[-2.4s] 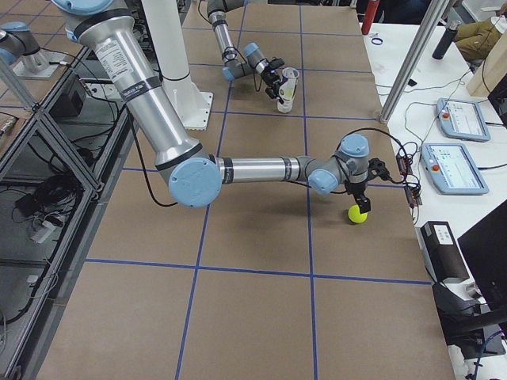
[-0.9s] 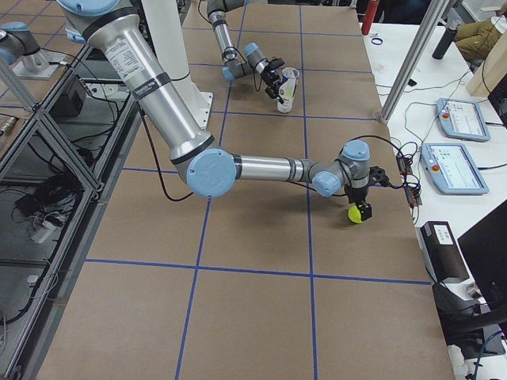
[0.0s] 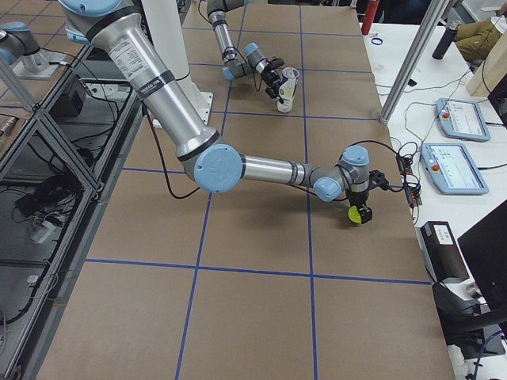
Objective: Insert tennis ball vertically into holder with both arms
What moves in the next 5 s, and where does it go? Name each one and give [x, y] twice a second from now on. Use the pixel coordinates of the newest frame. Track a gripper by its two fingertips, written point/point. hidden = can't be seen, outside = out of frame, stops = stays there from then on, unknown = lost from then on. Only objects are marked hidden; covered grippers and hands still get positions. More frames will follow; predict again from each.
yellow tennis ball: [357, 215] [365, 183] [372, 151] hidden hidden [297, 62] [295, 65] [292, 68] [290, 71] stops
robot's right gripper: [354, 207]/[365, 222] [366, 193]/[374, 205] [372, 145]/[377, 158] [346, 75]/[345, 89] [318, 51]/[316, 65] [300, 55]/[299, 68] [295, 61]/[294, 74] [292, 63]/[291, 76] [292, 58]/[290, 75] [291, 55]/[290, 67] [292, 61]/[292, 61]

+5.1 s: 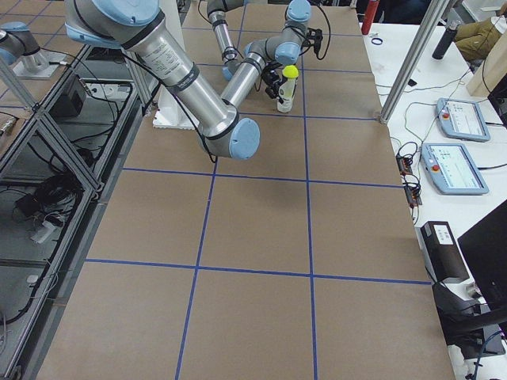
yellow tennis ball: [290, 73] [287, 89] [285, 101] stops
robot's right gripper: [292, 62]/[292, 62] [290, 68]/[290, 68] [290, 66]/[290, 66] [293, 62]/[293, 62] [293, 62]/[293, 62] [293, 63]/[293, 63] [294, 63]/[294, 63] [297, 60]/[297, 60] [299, 50]/[298, 62] [301, 43]/[299, 63] [301, 43]/[300, 62]

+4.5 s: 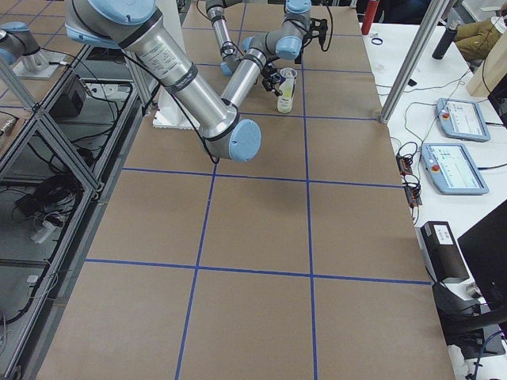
robot's left gripper: [290, 89]/[278, 95] [290, 88]/[278, 95] [285, 84]/[273, 91] [274, 79]/[262, 85] [272, 60]/[259, 65] [300, 28]/[291, 34] [313, 4]/[306, 12] outside outside outside outside
robot's right gripper: [301, 43]/[299, 62] [302, 43]/[300, 62] [302, 43]/[300, 63] [303, 45]/[301, 65] [311, 54]/[309, 74] [323, 84]/[322, 106] [326, 132]/[329, 154] [316, 184]/[325, 205] [307, 221]/[315, 245] [302, 233]/[309, 258] [271, 254]/[272, 282]

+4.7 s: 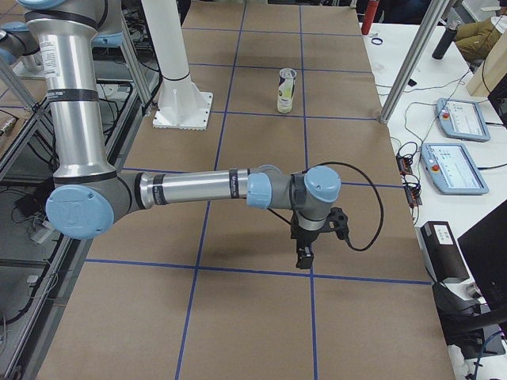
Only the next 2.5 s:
robot's right gripper: [293, 240]/[298, 266] [266, 256]/[266, 285] [270, 245]/[269, 275] [273, 239]/[270, 268] stops

